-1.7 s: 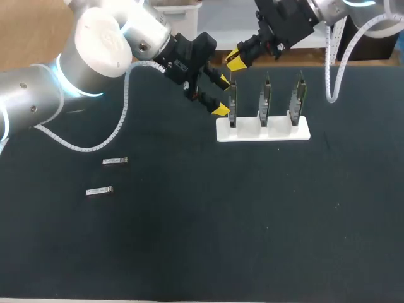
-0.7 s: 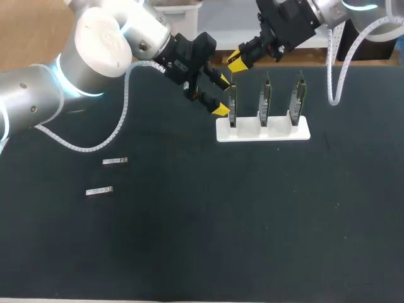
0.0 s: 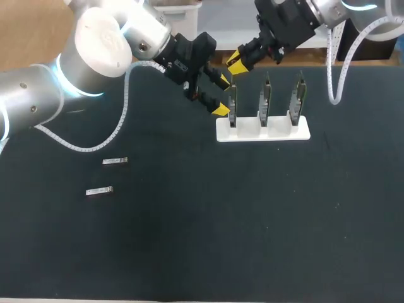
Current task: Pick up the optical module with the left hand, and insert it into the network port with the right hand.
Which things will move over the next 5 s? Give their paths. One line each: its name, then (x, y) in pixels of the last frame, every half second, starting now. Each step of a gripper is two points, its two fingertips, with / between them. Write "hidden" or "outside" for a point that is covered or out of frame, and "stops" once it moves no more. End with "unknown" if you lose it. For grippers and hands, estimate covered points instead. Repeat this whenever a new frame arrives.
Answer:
robot's right gripper: (231, 71)/(230, 67) (230, 74)/(229, 70) (230, 77)/(229, 69) (234, 78)/(231, 62) (231, 74)/(230, 73) (231, 75)/(231, 75) (232, 78)/(232, 78) (232, 69)/(232, 68) (260, 63)/(259, 63) (276, 71)/(276, 71) (282, 73)/(282, 73)

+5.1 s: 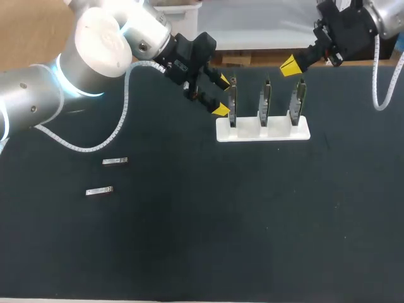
robot's left gripper: (227, 89)/(226, 112) (227, 89)/(226, 112) (210, 92)/(206, 118) (162, 107)/(159, 134) (126, 136)/(125, 165) (114, 146)/(114, 176) (110, 145)/(111, 173) (107, 149)/(109, 176) (106, 150)/(107, 177) (105, 156)/(105, 173) (106, 162)/(106, 166)
robot's right gripper: (283, 73)/(283, 72) (285, 76)/(282, 67) (287, 82)/(280, 62) stops

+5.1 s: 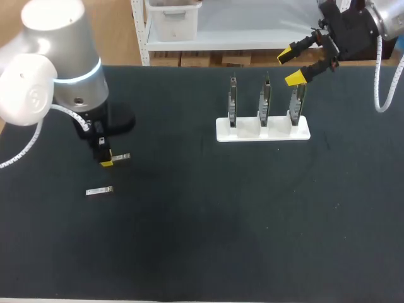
small silver optical module: (118, 158) (140, 114) (155, 68) (174, 31) (205, 27) (235, 25) (259, 35) (270, 44) (272, 48) (273, 52) (273, 54)
robot's left gripper: (107, 160)/(107, 164) (130, 117)/(131, 121) (142, 65)/(144, 69) (168, 39)/(171, 42) (200, 32)/(202, 35) (233, 37)/(234, 40) (258, 48)/(259, 51) (268, 57)/(269, 60) (271, 59)/(272, 62) (272, 63)/(273, 66) (272, 66)/(273, 69)

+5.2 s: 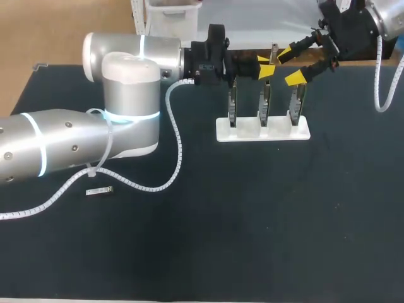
robot's left gripper: (272, 66)/(273, 69) (272, 66)/(273, 69) (272, 66)/(273, 69) (272, 66)/(273, 69) (272, 66)/(273, 69) (272, 66)/(273, 69) (272, 66)/(273, 69) (270, 60)/(275, 76) (260, 61)/(266, 85) (256, 69)/(261, 92) (255, 74)/(258, 98)
robot's right gripper: (287, 82)/(280, 62) (287, 67)/(280, 47) (281, 63)/(273, 42) (278, 62)/(270, 42) (277, 63)/(269, 43) (274, 60)/(269, 47) (273, 51)/(272, 48) (275, 49)/(274, 46) stops

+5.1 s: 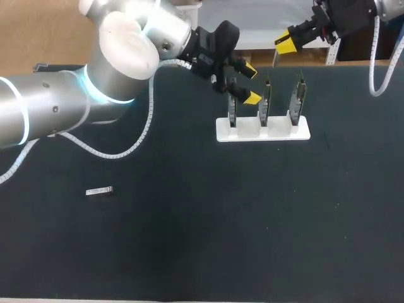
small silver optical module: (276, 56) (277, 56) (275, 58) (273, 61) (271, 63) (269, 68) (268, 71) stops
robot's right gripper: (277, 50)/(276, 47) (278, 50)/(277, 47) (278, 50)/(277, 46) (277, 52)/(275, 49) (273, 57)/(271, 53) (272, 62)/(270, 59) (268, 65)/(266, 62) stops

